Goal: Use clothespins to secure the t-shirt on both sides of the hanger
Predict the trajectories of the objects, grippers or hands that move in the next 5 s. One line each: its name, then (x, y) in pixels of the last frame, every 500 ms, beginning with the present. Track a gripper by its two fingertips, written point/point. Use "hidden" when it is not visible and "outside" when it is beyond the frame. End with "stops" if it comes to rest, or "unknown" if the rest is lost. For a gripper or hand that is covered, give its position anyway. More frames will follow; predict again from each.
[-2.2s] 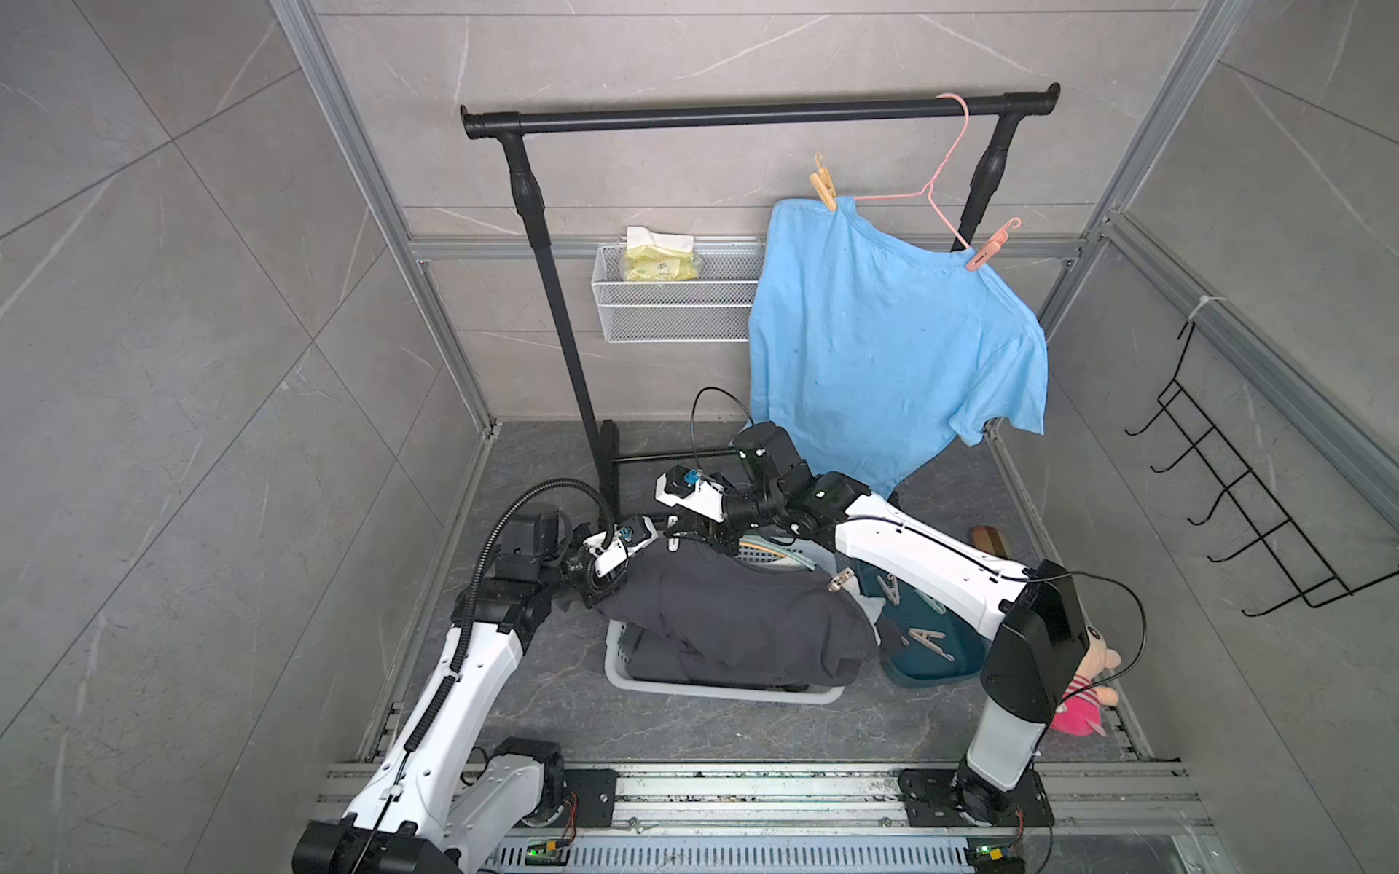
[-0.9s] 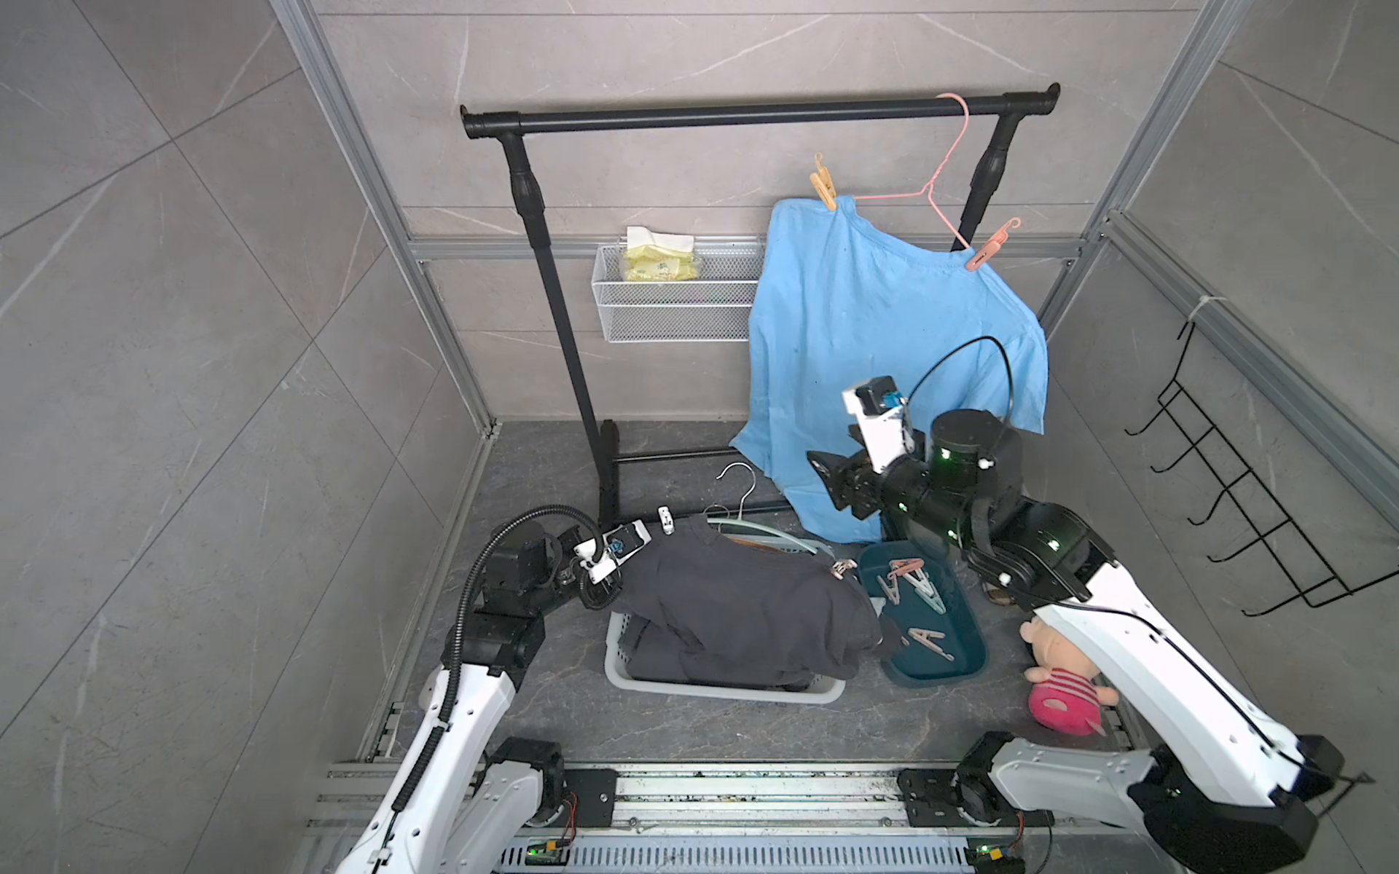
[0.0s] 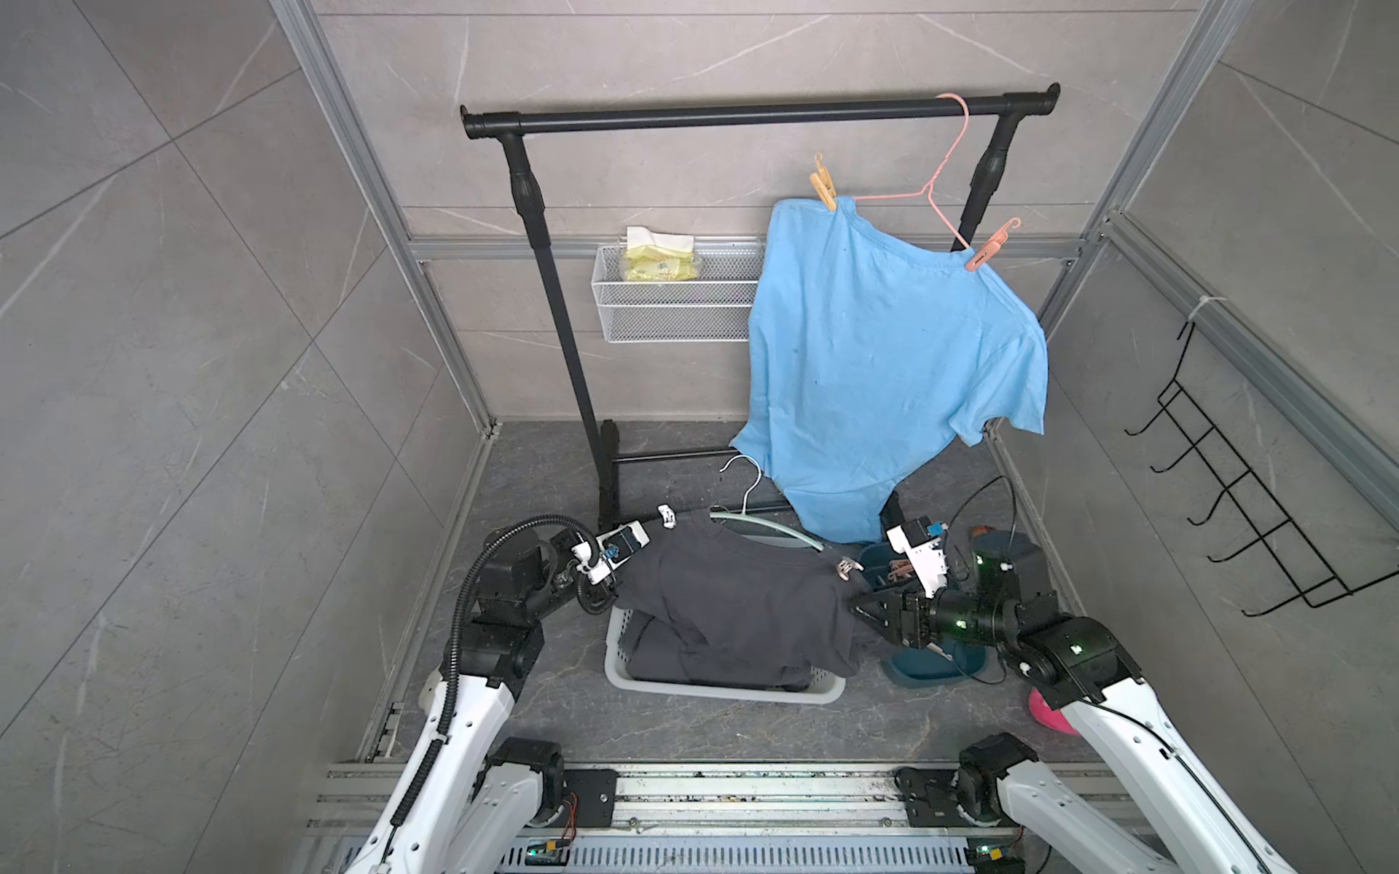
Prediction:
dark gray t-shirt: (745, 603) (745, 601) (749, 571) (754, 535) (798, 462) (868, 366) (937, 270) (939, 282) (924, 321) (934, 258) (884, 289)
mint green hanger: (750, 518) (752, 514) (769, 466) (791, 406) (865, 307) (974, 183) (1082, 58) (1051, 73) (984, 123) (1006, 53) (944, 100)
white clothespin: (667, 516) (663, 510) (674, 454) (689, 386) hidden hidden hidden hidden (877, 72) hidden (824, 52)
pale peach clothespin: (848, 568) (850, 564) (875, 530) (906, 487) (990, 427) (1109, 355) (1229, 283) (1177, 269) (1082, 269) (1114, 235) (1044, 254)
robot's left gripper: (634, 530)/(637, 535) (634, 525)/(636, 530) (596, 483)/(645, 535) (530, 490)/(601, 516) (568, 527)/(623, 536) (577, 553)/(622, 552) (592, 595)/(638, 587) (589, 629)/(631, 617) (616, 641)/(624, 638) (617, 660)/(624, 657) (621, 669)/(629, 667)
robot's right gripper: (848, 605)/(868, 594) (841, 599)/(845, 595) (848, 585)/(850, 582) (884, 531)/(887, 527) (946, 433)/(950, 428) (1032, 376)/(1038, 371) (1181, 302)/(1189, 297) (1026, 331)/(1036, 328) (1054, 309)/(1066, 305) (1099, 257)/(1113, 253) (1028, 273)/(1039, 269)

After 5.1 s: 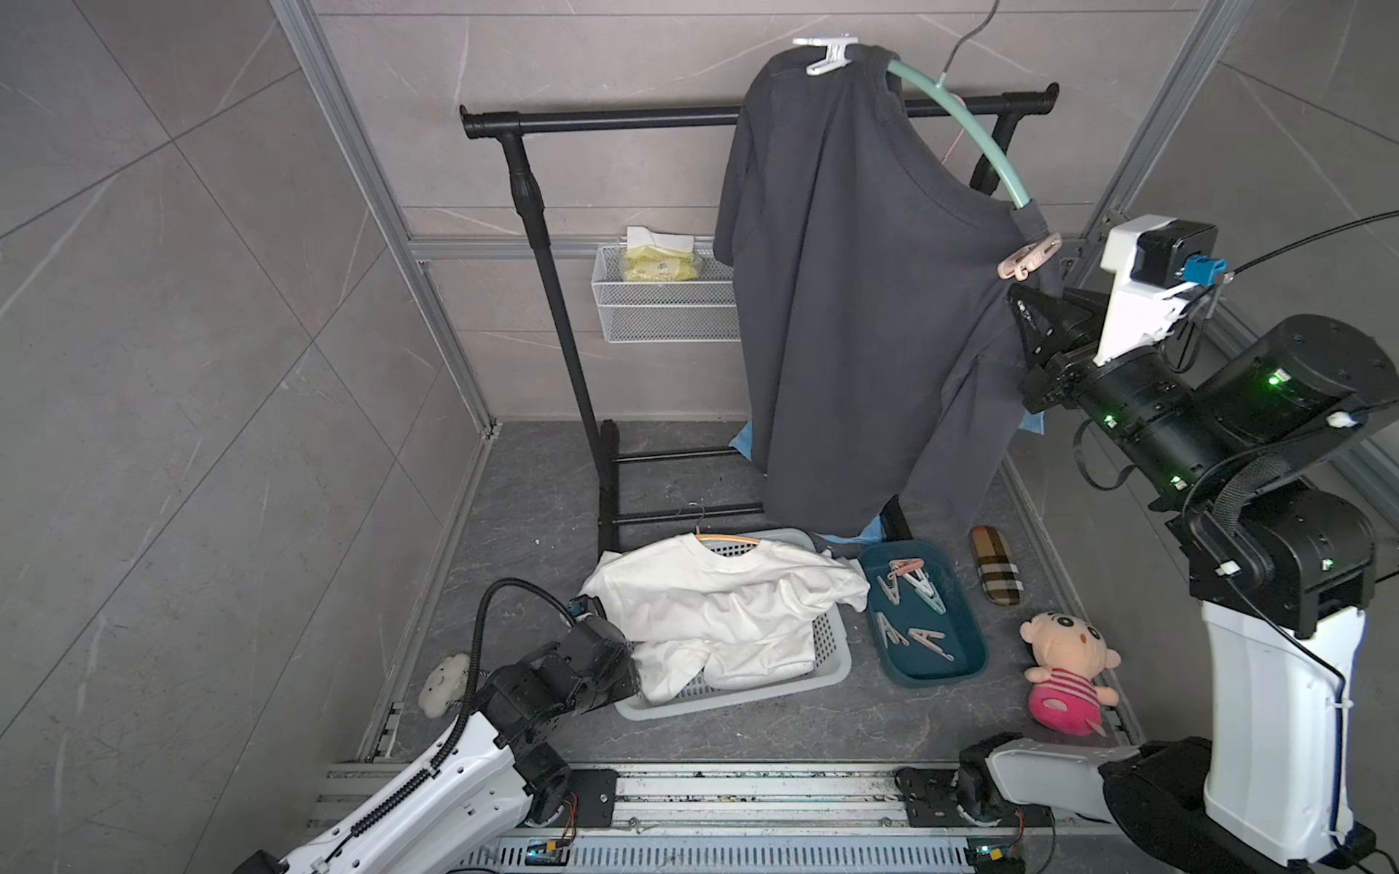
dark gray t-shirt: (874, 295) (879, 312) (846, 332) (813, 351) (796, 352) (792, 343) (797, 344) stops
mint green hanger: (931, 109) (942, 127) (887, 156) (831, 185) (806, 187) (805, 175) (817, 177) (814, 186) stops
white clothespin: (824, 52) (828, 79) (787, 120) (745, 161) (729, 167) (734, 153) (748, 154) (742, 171) (734, 180) stops
pale peach clothespin: (1030, 258) (1045, 288) (983, 285) (921, 281) (892, 268) (887, 253) (894, 251) (892, 260) (908, 255) stops
robot's left gripper: (623, 672)/(631, 669) (624, 674)/(632, 671) (623, 673)/(631, 670) (622, 672)/(629, 670) (620, 671)/(627, 669) (617, 672)/(625, 669) (616, 671)/(623, 668) (587, 665)/(628, 654) (570, 626)/(618, 619) (605, 537)/(667, 551) (585, 517)/(642, 513)
robot's right gripper: (1015, 287)/(1025, 282) (1025, 316)/(1036, 311) (971, 340)/(980, 336) (909, 327)/(916, 324) (882, 299)/(888, 297) (884, 288)/(891, 286) (888, 293)/(895, 292) (898, 272)/(932, 266) (926, 316)/(972, 308) (946, 420)/(990, 420) (949, 502)/(991, 513)

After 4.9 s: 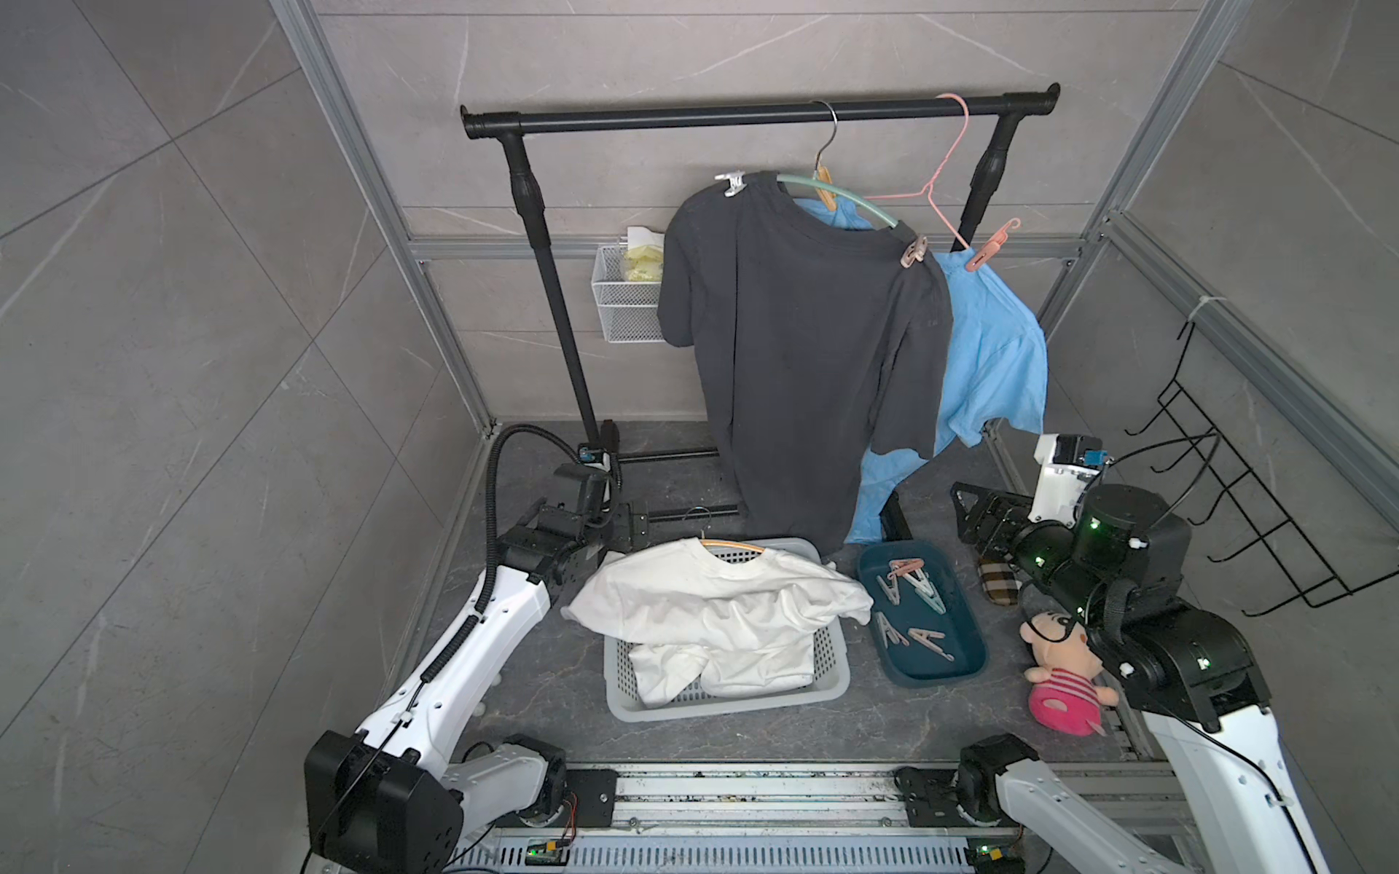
gray clothespin: (929, 592) (929, 592) hidden hidden hidden hidden hidden hidden hidden hidden (882, 571)
robot's left gripper: (587, 515)/(645, 514) (598, 527)/(652, 523) (609, 539)/(657, 534) (609, 540)/(655, 535) (608, 540)/(653, 534) (609, 539)/(653, 534) (609, 539)/(653, 534) (609, 538)/(653, 533) (609, 538)/(654, 534) (610, 538)/(655, 533) (650, 530)/(689, 534)
robot's right gripper: (952, 486)/(996, 494) (939, 564)/(979, 582) (921, 606)/(954, 625) (903, 610)/(930, 627) (890, 584)/(913, 595) (892, 583)/(910, 591) (889, 585)/(903, 592) (891, 594)/(908, 604) (887, 594)/(904, 602) (902, 597)/(904, 598) (926, 577)/(928, 578)

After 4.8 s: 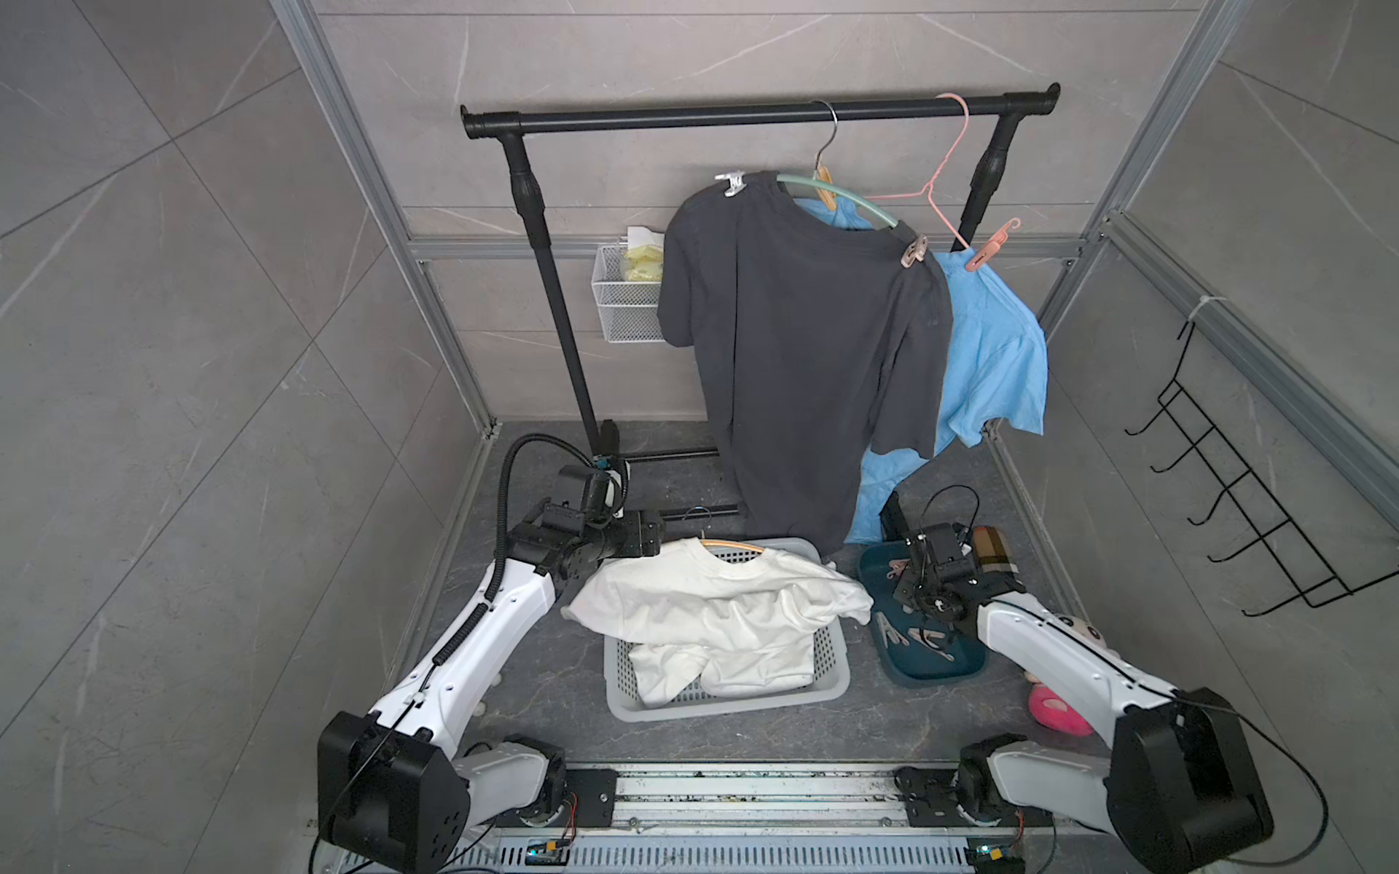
gray clothespin: (905, 586) (847, 550) (779, 530) (738, 523) (729, 526) (724, 530) (722, 536) (722, 538) (730, 542) (754, 544) hidden
robot's left gripper: (622, 529)/(665, 528) (707, 551)/(739, 569) (733, 556)/(759, 576) (725, 539)/(746, 558) (726, 543)/(736, 552) (722, 547)/(728, 552) (718, 549)/(724, 556) (722, 554)/(727, 561) (727, 561)/(732, 568) (706, 542)/(731, 567) (705, 516)/(730, 525)
robot's right gripper: (919, 590)/(921, 591) (873, 548)/(875, 548) (768, 531)/(770, 531) (742, 520)/(743, 520) (728, 529)/(730, 529) (722, 531)/(758, 529) (720, 552)/(753, 537) (703, 555)/(730, 544) (710, 549)/(723, 544) (768, 525)/(780, 524) (833, 539)/(844, 538)

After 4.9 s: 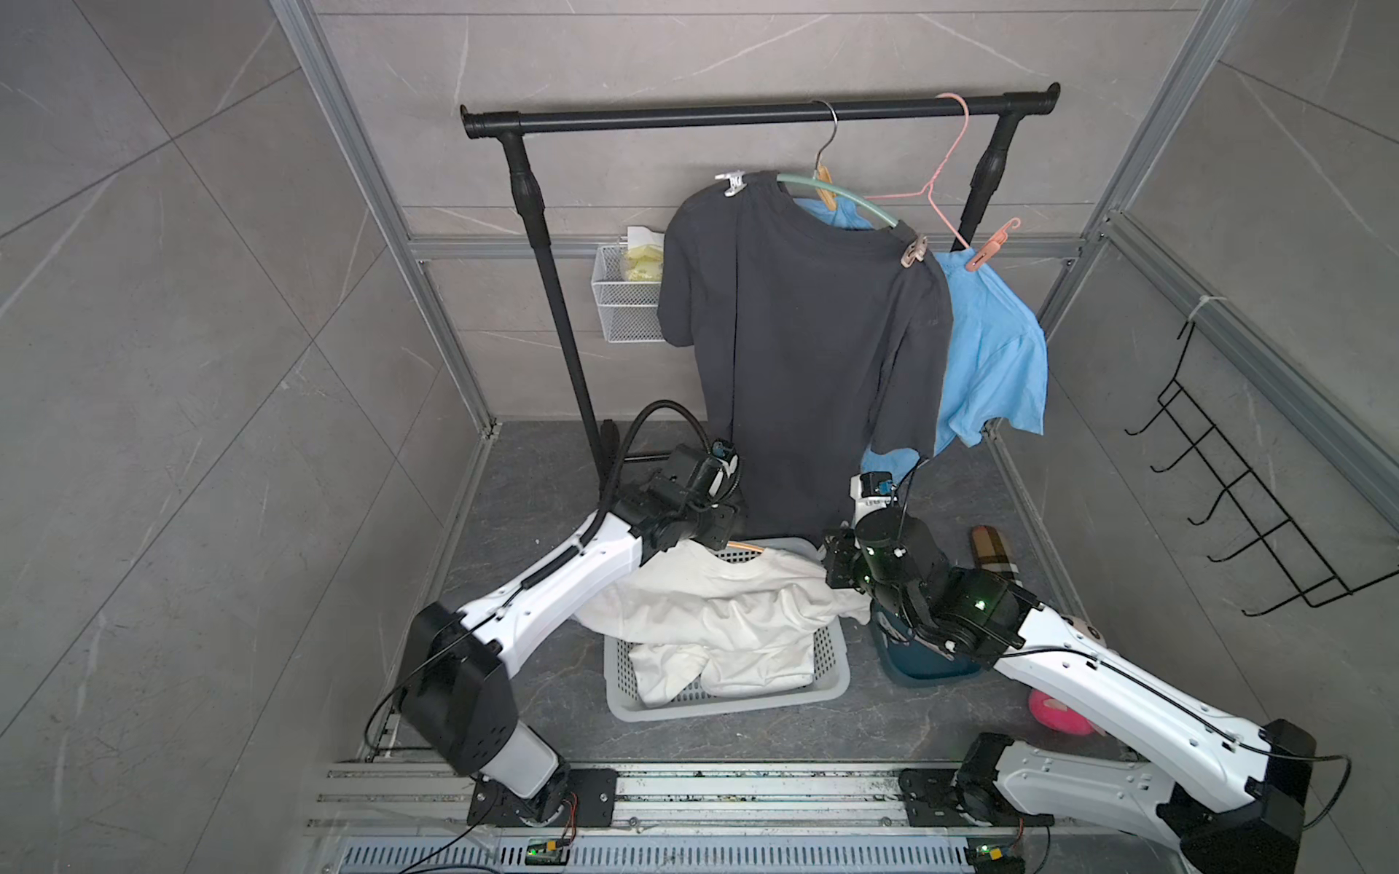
orange hanger: (717, 548) (717, 548) (722, 548) (732, 543) (747, 527) (758, 522) (752, 529) (748, 534) (748, 535) (741, 537) (734, 540)
gray clothespin: hidden hidden hidden hidden hidden (856, 534) (838, 540) (833, 548) (828, 549) (822, 546) (815, 543)
robot's left gripper: (706, 511)/(733, 523) (697, 522)/(719, 529) (712, 525)/(720, 528) (732, 523)/(735, 524) (759, 486)/(761, 487) (772, 485)/(773, 486) (766, 483)/(767, 484) (767, 491)/(768, 492) (767, 493)/(768, 494) (765, 495)/(766, 496) (740, 498)/(741, 498)
robot's right gripper: (825, 534)/(836, 534) (847, 550)/(858, 550) (848, 552)/(859, 552) (852, 552)/(862, 551) (853, 534)/(863, 531) (845, 522)/(855, 514) (841, 544)/(849, 533) (845, 556)/(852, 544) (830, 558)/(836, 545) (826, 569)/(848, 525) (859, 546)/(895, 519)

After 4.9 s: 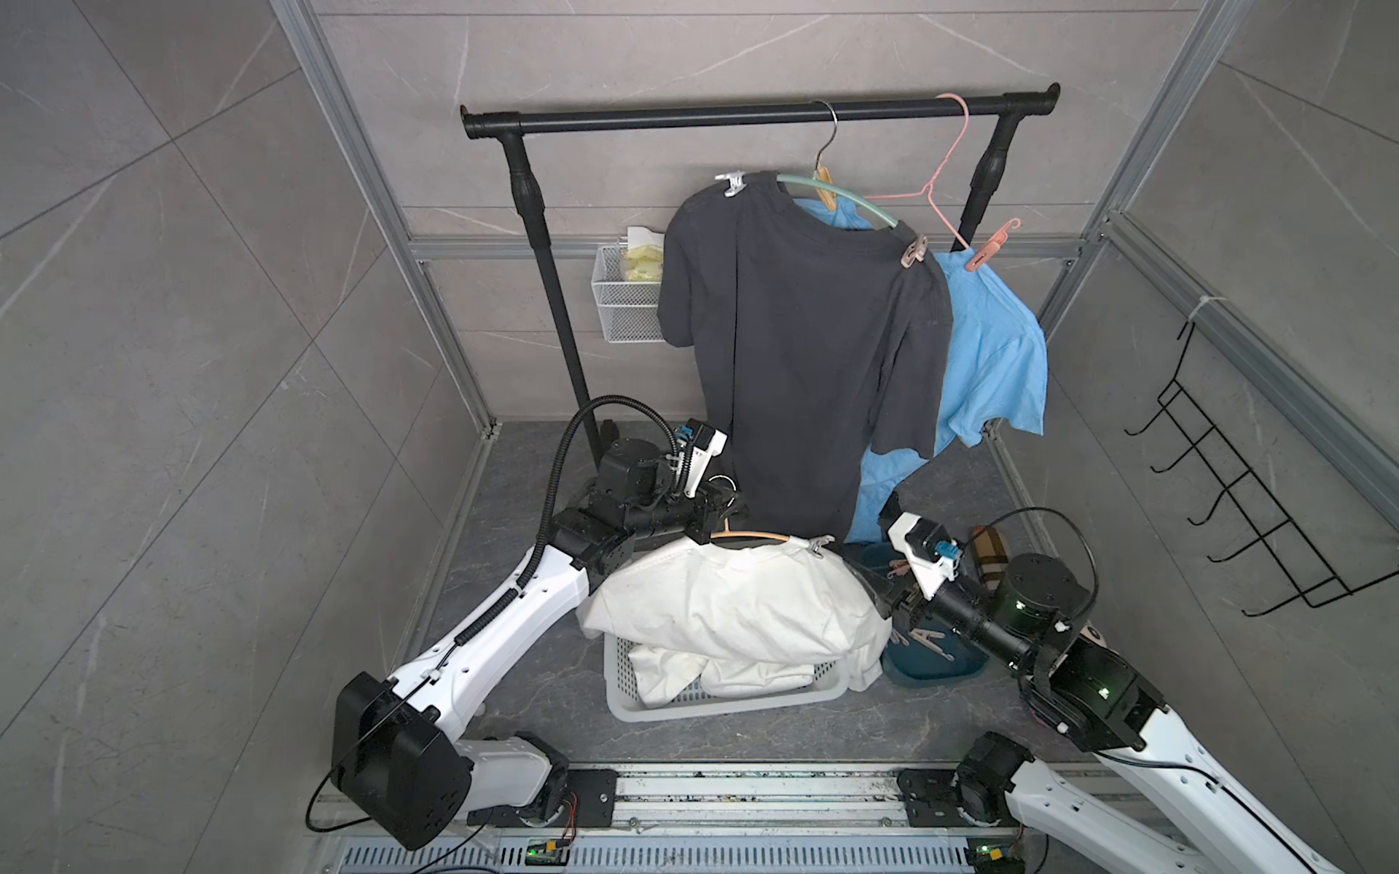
gray clothespin: (818, 544) (801, 539) (789, 533) stops
pink clothespin: (905, 568) (905, 568) (905, 568) (905, 568) (905, 568) hidden hidden hidden hidden (878, 542) (813, 540)
robot's left gripper: (742, 498)/(743, 499) (730, 503)/(731, 504) (716, 510)/(717, 510) (691, 503)/(715, 505) (659, 530)/(686, 537) (659, 530)/(686, 537) (659, 530)/(686, 537) (659, 530)/(686, 537) (661, 528)/(688, 536) (671, 527)/(696, 537) (684, 529)/(706, 541)
robot's right gripper: (844, 559)/(877, 520) (893, 571)/(936, 572) (893, 605)/(925, 615) (888, 588)/(915, 604) (895, 562)/(916, 584) (889, 561)/(907, 582) (889, 565)/(899, 579) (899, 576)/(902, 580) (914, 581)/(916, 583) (890, 547)/(892, 547) (830, 536)/(832, 535)

